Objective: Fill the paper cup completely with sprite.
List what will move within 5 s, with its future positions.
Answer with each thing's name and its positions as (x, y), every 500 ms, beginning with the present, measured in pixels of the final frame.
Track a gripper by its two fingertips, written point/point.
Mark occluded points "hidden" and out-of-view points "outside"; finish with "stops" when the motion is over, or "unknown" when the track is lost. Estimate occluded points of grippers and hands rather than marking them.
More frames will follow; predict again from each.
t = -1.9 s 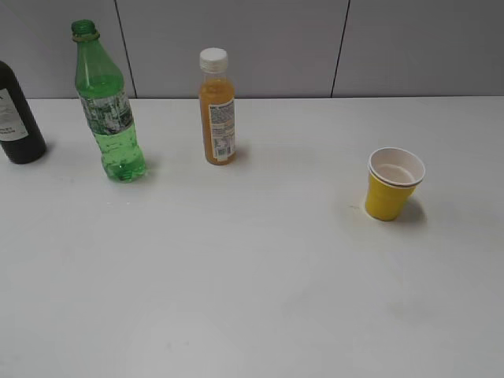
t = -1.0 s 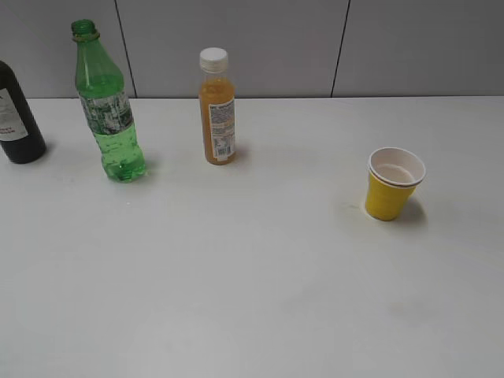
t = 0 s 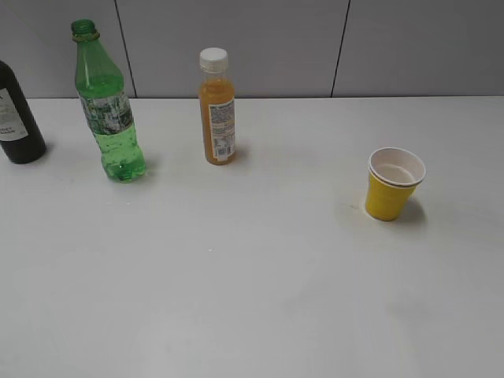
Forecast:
robot's right gripper: outside outside outside (436, 168)/(486, 158) (420, 187)/(466, 182) (405, 242)/(447, 237) (388, 228)/(426, 223) (370, 223)/(405, 215) (367, 213)/(405, 205) (363, 204)/(404, 195) (362, 198)/(401, 190)

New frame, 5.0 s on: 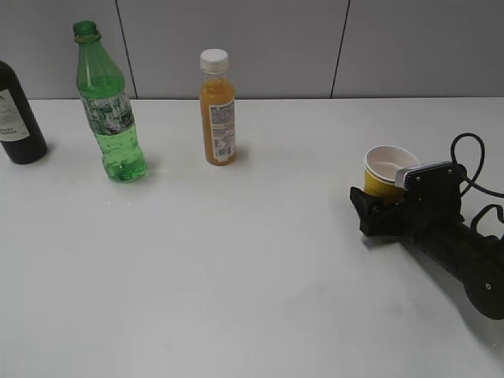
yellow paper cup: (389, 180) (390, 180) (373, 181) (343, 194) (293, 209) (244, 206) (222, 220) (217, 223) (219, 225) (223, 224) (224, 223)
robot's right gripper: (361, 198)/(401, 190) (365, 196)/(393, 191) (363, 179)/(389, 170) (310, 223)/(325, 200) (244, 233)/(255, 202) (207, 235)/(216, 206) (199, 251)/(206, 222) (196, 246)/(204, 219) (197, 255)/(208, 219) (214, 247)/(228, 211) (252, 244)/(266, 208)

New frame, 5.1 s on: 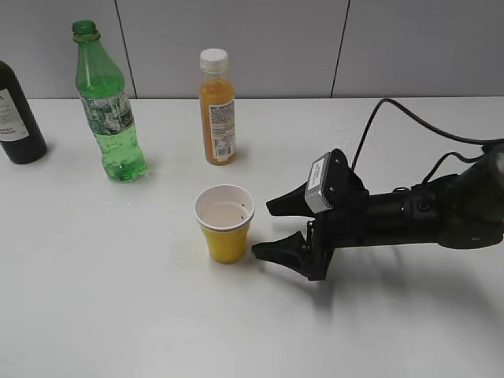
robot's right gripper: (261, 238)/(276, 202) (316, 153)/(342, 123) (408, 76)/(454, 64) (464, 55)/outside outside outside outside outside stops

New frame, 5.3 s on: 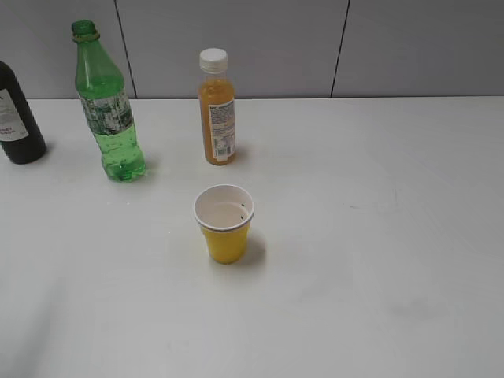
green Sprite bottle: (108, 108) (108, 108) (108, 108) (108, 108) (108, 108) (108, 108) (112, 107) (118, 104) (118, 101) (115, 103) (80, 101)
robot's left gripper: outside outside outside (17, 88)/(64, 104) (41, 105)/(86, 119) (66, 108)/(106, 122) (104, 103)/(142, 116) (121, 98)/(156, 110) (126, 102)/(154, 112) (126, 103)/(152, 112) (82, 101)/(113, 109)

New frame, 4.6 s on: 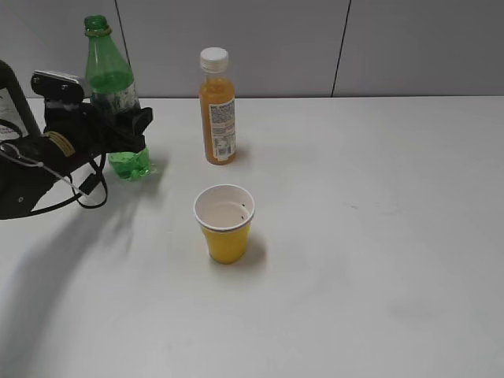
green Sprite bottle: (115, 104) (77, 104) (68, 121) (74, 150) (79, 171) (85, 172) (92, 160) (95, 154) (90, 159) stops
robot's left gripper: (124, 105)/(149, 113) (75, 100)/(108, 110) (65, 138)/(103, 151) (61, 158)/(97, 177) (66, 167)/(102, 188) (67, 164)/(101, 189) (82, 135)/(113, 162) (86, 132)/(109, 164) (79, 133)/(97, 166) (81, 133)/(93, 167) (83, 133)/(92, 167)

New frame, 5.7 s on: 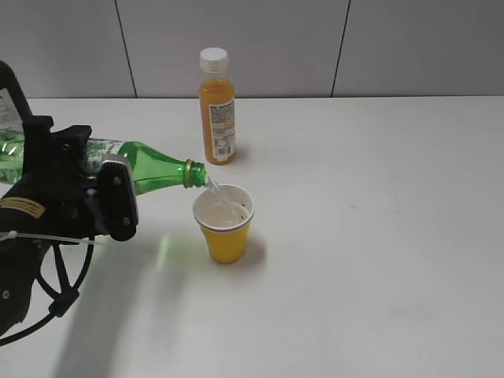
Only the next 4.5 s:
green Sprite bottle: (88, 162) (85, 162) (82, 162) (82, 163) (85, 162) (93, 155) (89, 145) (85, 137) (77, 131) (69, 120)
robot's left gripper: (82, 133)/(89, 167) (75, 134)/(82, 168) (73, 133)/(79, 168) (74, 133)/(79, 167) (73, 132)/(79, 166) (89, 128)/(106, 162) (82, 133)/(115, 157) (80, 140)/(120, 150) (72, 141)/(111, 144) (83, 118)/(120, 123)

